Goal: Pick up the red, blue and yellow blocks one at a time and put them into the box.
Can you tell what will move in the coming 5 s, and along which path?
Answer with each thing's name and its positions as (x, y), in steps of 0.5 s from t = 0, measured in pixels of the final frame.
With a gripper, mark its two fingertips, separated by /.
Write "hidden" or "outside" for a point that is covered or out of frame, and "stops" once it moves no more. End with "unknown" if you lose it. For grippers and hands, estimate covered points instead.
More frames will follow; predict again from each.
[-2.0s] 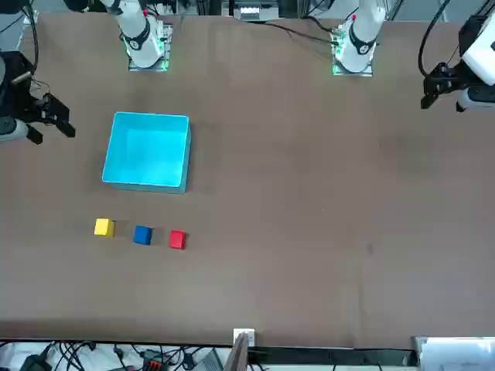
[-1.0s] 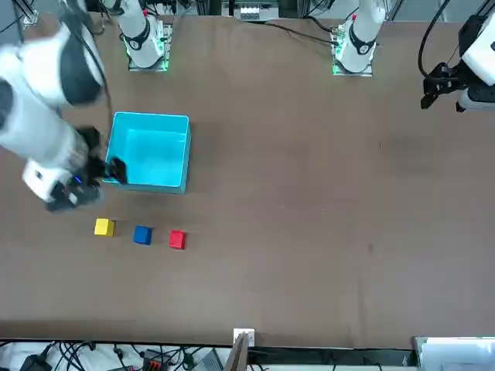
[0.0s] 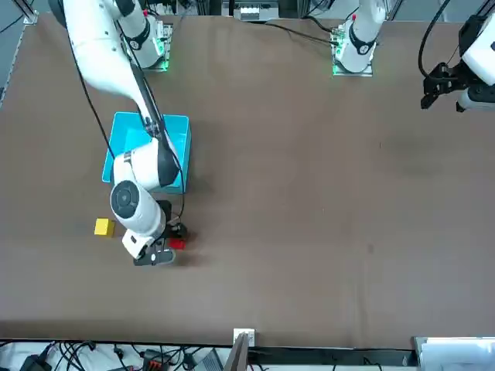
red block: (178, 240) (178, 240) (178, 240) (177, 242) (160, 227) (155, 183) (162, 155) (169, 152) (175, 157) stops
left gripper: (185, 237)/(166, 237) (188, 240)/(167, 240) (186, 241)/(169, 241) (185, 242)/(169, 242) (169, 227)/(152, 227) (166, 182)/(147, 182) (172, 153)/(154, 154) (173, 148)/(154, 148) (168, 165)/(146, 163) (153, 213)/(129, 211) (155, 233)/(132, 232)

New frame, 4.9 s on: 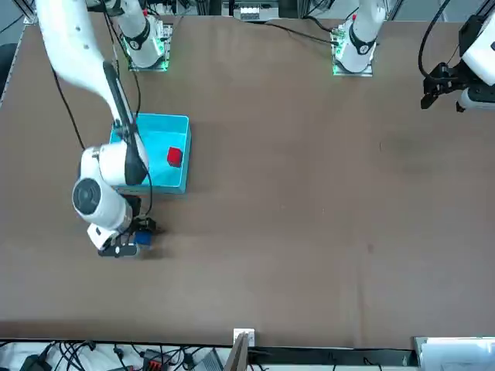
blue block: (142, 235) (142, 235) (142, 237) hidden hidden (145, 145) (150, 146) (153, 150) (155, 154) (157, 159) (158, 160)
left gripper: (155, 232)/(132, 231) (154, 236)/(132, 235) (152, 237)/(135, 236) (147, 230)/(129, 229) (142, 193)/(123, 192) (149, 155)/(132, 154) (158, 145)/(141, 145) (146, 163)/(128, 164) (128, 189)/(108, 189) (110, 214)/(89, 215) (111, 225)/(91, 225)

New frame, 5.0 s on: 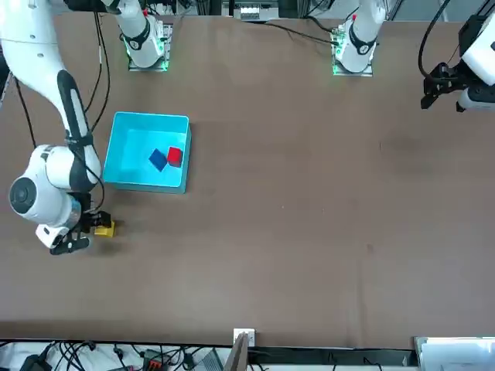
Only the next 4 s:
yellow block: (104, 227) (104, 227) (100, 230) (95, 197) (111, 154) (118, 141) (127, 146) (132, 148) (132, 148)
left gripper: (111, 225)/(91, 225) (114, 226)/(96, 226) (109, 228)/(91, 230) (105, 193)/(86, 196) (120, 150)/(101, 152) (127, 138)/(109, 141) (128, 139)/(107, 140) (112, 134)/(87, 136) (87, 126)/(59, 131)

